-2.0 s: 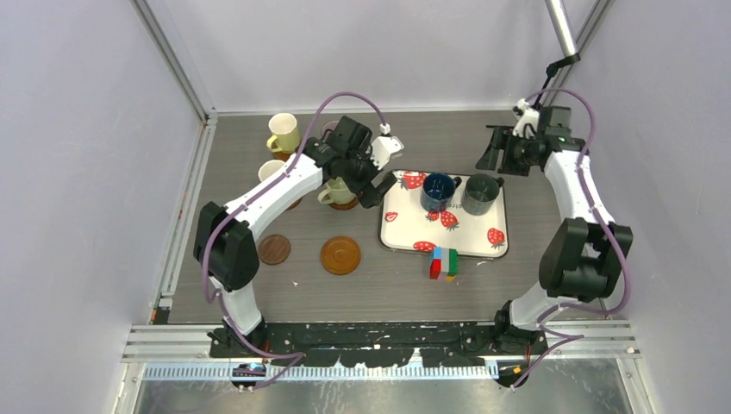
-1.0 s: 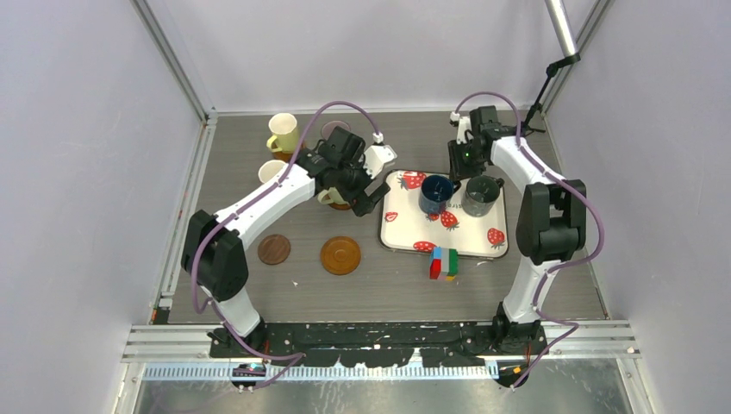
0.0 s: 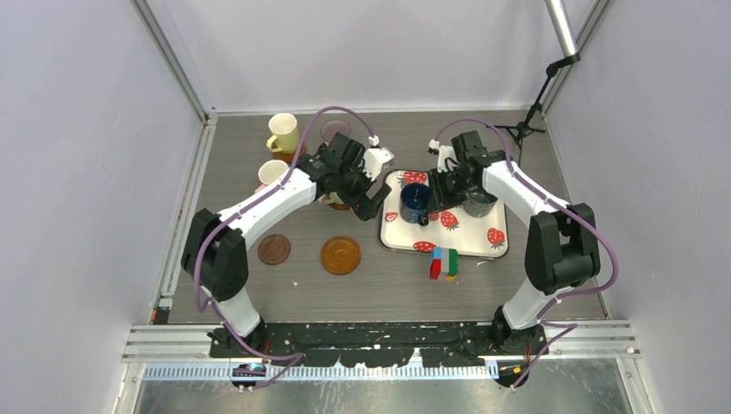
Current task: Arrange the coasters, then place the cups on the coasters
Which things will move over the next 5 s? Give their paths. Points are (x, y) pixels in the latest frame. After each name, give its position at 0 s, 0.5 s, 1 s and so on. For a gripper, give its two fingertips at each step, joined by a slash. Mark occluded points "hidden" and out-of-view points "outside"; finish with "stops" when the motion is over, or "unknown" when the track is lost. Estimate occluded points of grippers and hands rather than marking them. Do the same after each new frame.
dark blue mug: (416, 204) (410, 204) (410, 203) (409, 202) (411, 201) (389, 193) (347, 179) (293, 195) (279, 223) (270, 241) (270, 241)
robot's left gripper: (356, 192)/(376, 215) (363, 208)/(385, 228) (389, 205)/(413, 226) (385, 202)/(401, 215) (391, 211)/(400, 219) (389, 218)/(392, 221) (350, 195)/(353, 199) (258, 226)/(262, 228) (253, 264)/(257, 267) stops
robot's right gripper: (427, 212)/(433, 211) (416, 199)/(423, 198) (461, 170)/(483, 176) (464, 170)/(485, 178) (463, 171)/(484, 178) (463, 172)/(484, 179) (463, 173)/(484, 180) (462, 175)/(482, 181) stops

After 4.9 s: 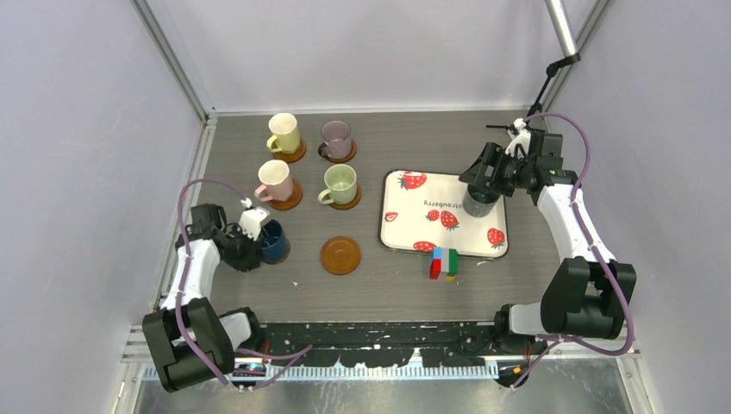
dark grey mug: (482, 194) (482, 194) (482, 194) (482, 194) (482, 194) (478, 194) (439, 190) (439, 190) (437, 190) (436, 189) (428, 190)
robot's left gripper: (254, 261)/(258, 264) (249, 257)/(264, 268) (239, 240)/(264, 258) (267, 224)/(288, 245) (287, 223)/(309, 245) (292, 219)/(314, 239) (295, 220)/(317, 241) (299, 220)/(320, 241) (301, 220)/(322, 242) stops
robot's right gripper: (461, 178)/(480, 185) (461, 178)/(480, 186) (460, 179)/(480, 186) (479, 175)/(502, 179) (487, 182)/(509, 189) (475, 187)/(494, 197) (436, 192)/(454, 196) (448, 180)/(468, 183) (422, 206)/(440, 208) (439, 188)/(463, 188) (417, 202)/(436, 204)

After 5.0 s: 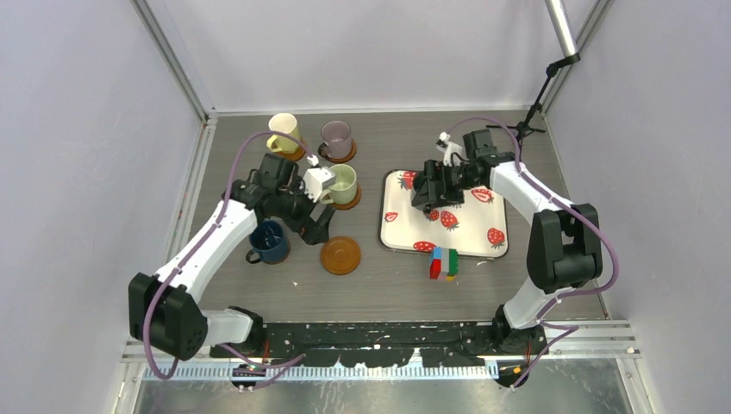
dark grey mug: (427, 190) (424, 192) (424, 192) (425, 192) (424, 191) (401, 199) (357, 223) (344, 243) stops
robot's left gripper: (307, 218)/(328, 238) (357, 203)/(379, 227) (407, 192)/(430, 211) (405, 199)/(420, 210) (407, 206)/(410, 209) (383, 212)/(387, 216) (330, 244)/(334, 247) (322, 255)/(326, 259) (322, 261)/(325, 265) (319, 252)/(328, 264) (317, 253)/(324, 265)
robot's right gripper: (413, 204)/(432, 205) (453, 171)/(471, 177) (479, 162)/(499, 173) (480, 162)/(499, 173) (480, 163)/(499, 175) (478, 167)/(497, 178) (477, 168)/(495, 179) stops

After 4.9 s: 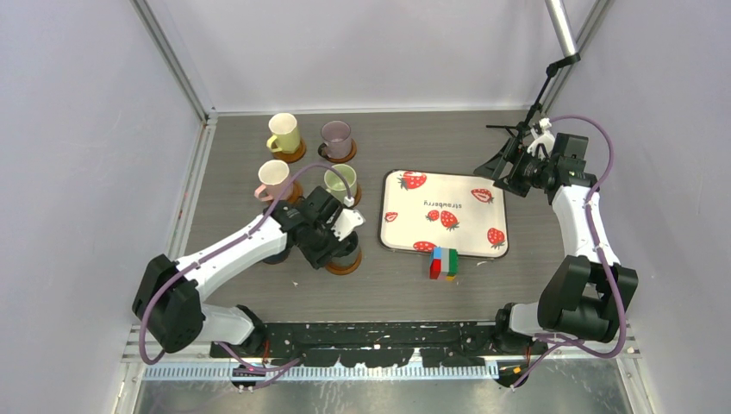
white strawberry-print tray: (443, 213) (443, 213) (443, 213) (443, 213) (443, 213) (443, 213) (439, 211) (441, 189) (443, 165) (431, 175) (424, 190)
robot's left gripper: (317, 252)/(325, 264) (317, 260)/(322, 270) (307, 246)/(324, 274) (300, 210)/(323, 235) (309, 219)/(329, 244) (310, 219)/(329, 244) (309, 219)/(329, 244) (307, 219)/(328, 243) stops
robot's right gripper: (476, 172)/(494, 182) (476, 172)/(493, 183) (475, 173)/(493, 184) (467, 184)/(492, 183) (468, 171)/(485, 159) (453, 186)/(465, 174) (460, 182)/(465, 176) (476, 178)/(482, 175) (481, 183)/(485, 183) (470, 195)/(474, 195) (466, 205)/(469, 205)

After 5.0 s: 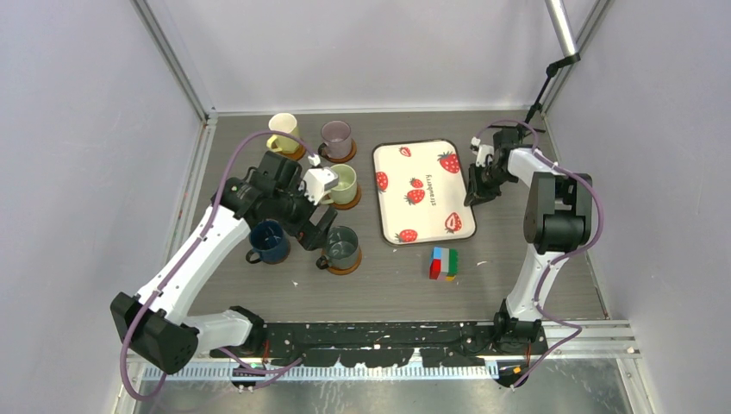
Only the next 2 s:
robot's left gripper: (303, 220)/(326, 243) (302, 221)/(325, 244) (299, 219)/(323, 240) (262, 168)/(290, 175) (236, 185)/(265, 184)
robot's right gripper: (465, 205)/(469, 205) (461, 211)/(467, 212) (458, 215)/(476, 219) (472, 179)/(496, 184) (482, 180)/(505, 188)

